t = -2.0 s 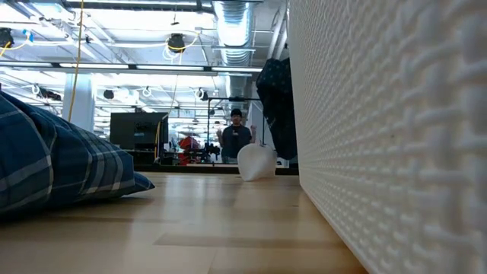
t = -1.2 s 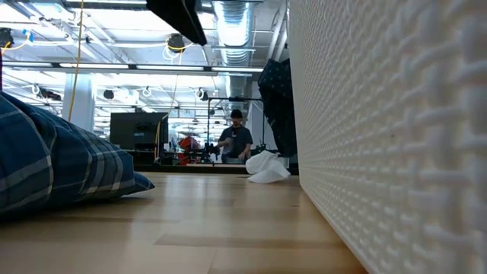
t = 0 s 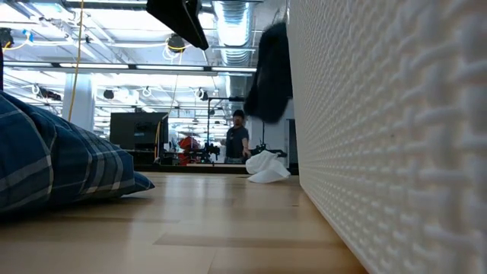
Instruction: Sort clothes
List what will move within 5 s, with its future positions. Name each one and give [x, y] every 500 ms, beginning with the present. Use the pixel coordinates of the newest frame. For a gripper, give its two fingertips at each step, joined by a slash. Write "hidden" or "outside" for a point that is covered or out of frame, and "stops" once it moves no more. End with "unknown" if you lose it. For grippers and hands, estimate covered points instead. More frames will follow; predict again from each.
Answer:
white cloth: [267, 167] [267, 167] [267, 167] [267, 167] [267, 167] [267, 168] [267, 170] [266, 171] [261, 166] [249, 143] [230, 87]
black robot gripper: [205, 50]/[208, 47] [212, 49]/[215, 46] [223, 60]/[227, 57] [246, 109]/[250, 105] [245, 119]/[248, 115] [246, 133]/[250, 129] [253, 153]/[257, 150] [257, 169]/[260, 166] [246, 156]/[250, 153] [231, 108]/[235, 104] [220, 48]/[224, 44]

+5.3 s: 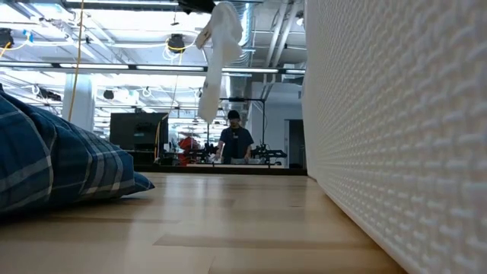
white cloth: [218, 53] [236, 27] [196, 10] [200, 13] hidden hidden hidden hidden hidden hidden hidden
blue plaid garment: [56, 160] [56, 160] [56, 160] [56, 160] [56, 160] [56, 160] [56, 160] [56, 160] [59, 158] [63, 155] [67, 152]

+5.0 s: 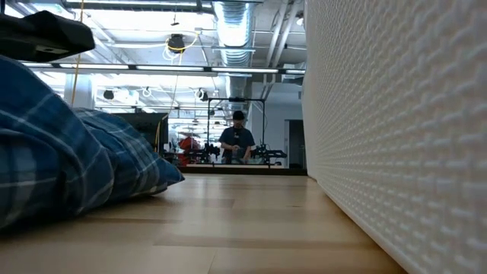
blue plaid garment: [67, 152] [78, 99] [88, 46] [115, 14] [165, 13] [167, 9] [169, 7] [205, 6] hidden [292, 9] [287, 22]

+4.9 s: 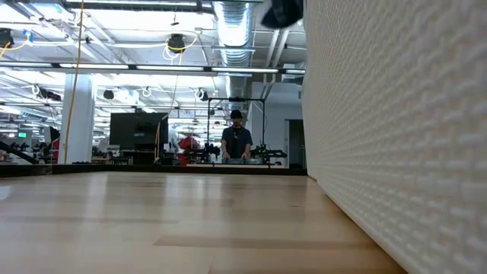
blue plaid garment: [285, 13] [294, 59] [300, 87] [300, 87] [300, 87] hidden hidden hidden hidden hidden hidden

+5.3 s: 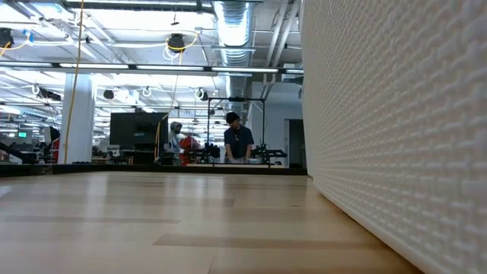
white woven basket: [403, 125] [403, 125] [403, 125] [403, 125] [403, 125] [403, 125] [403, 125] [403, 125] [380, 129] [342, 136] [298, 137]

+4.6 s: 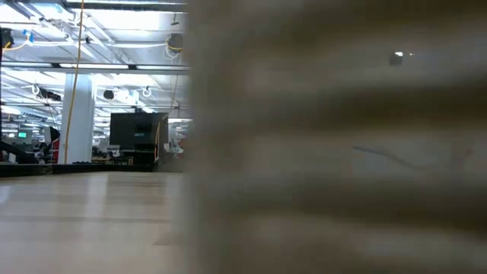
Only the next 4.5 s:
white woven basket: [335, 137] [289, 137] [243, 137] stops

